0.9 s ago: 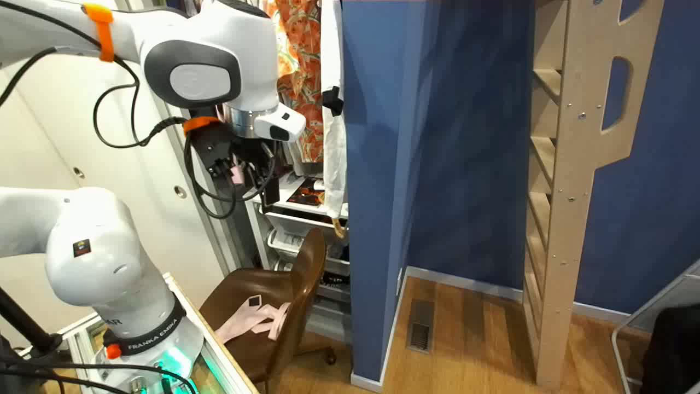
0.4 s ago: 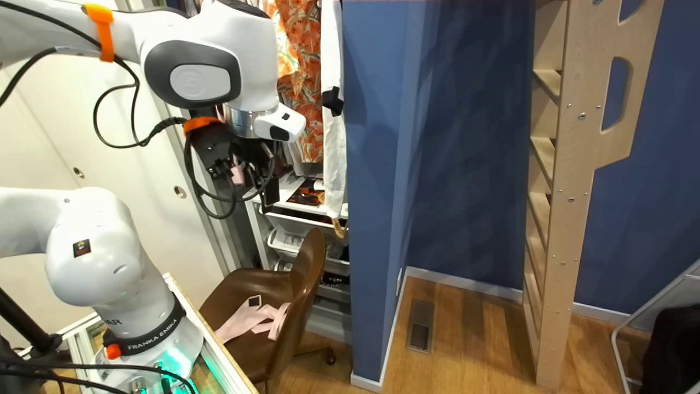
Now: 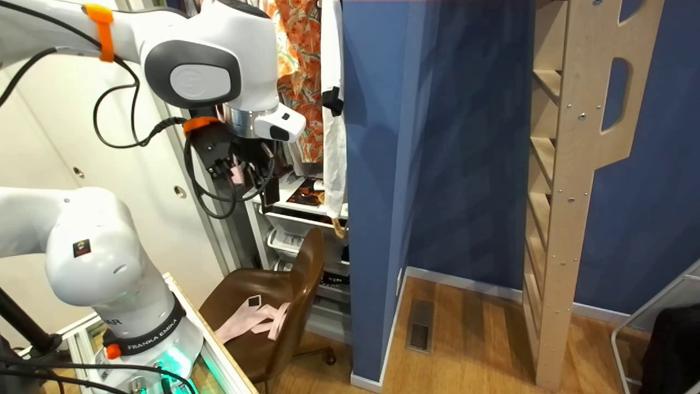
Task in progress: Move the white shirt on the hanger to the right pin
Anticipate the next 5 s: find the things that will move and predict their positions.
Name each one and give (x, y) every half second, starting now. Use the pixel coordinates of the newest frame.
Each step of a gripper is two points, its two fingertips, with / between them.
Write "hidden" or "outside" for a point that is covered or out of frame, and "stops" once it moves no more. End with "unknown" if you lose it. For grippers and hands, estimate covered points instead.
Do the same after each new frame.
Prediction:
gripper: (268, 212)/(252, 188) (267, 200)/(250, 179) (265, 192)/(247, 172) (267, 189)/(248, 170) (271, 105)/(243, 101) (274, 52)/(242, 57) (284, 4)/(252, 15) outside outside outside outside

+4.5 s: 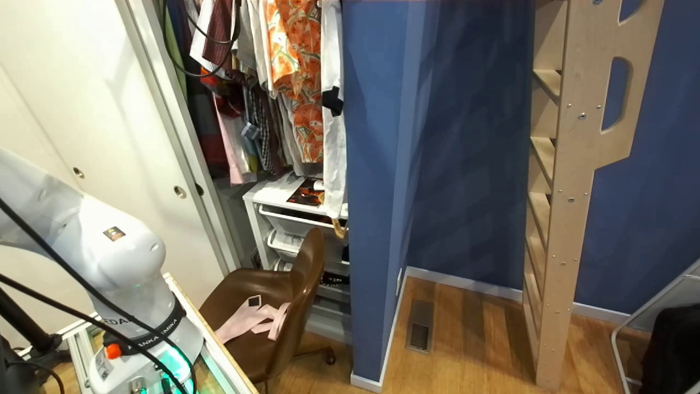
white shirt with black cuffs on hanger: (337, 101) (330, 98) (323, 95) (316, 92) (311, 92) (301, 93) (301, 95) (302, 97) (304, 103) (324, 104) (338, 96)

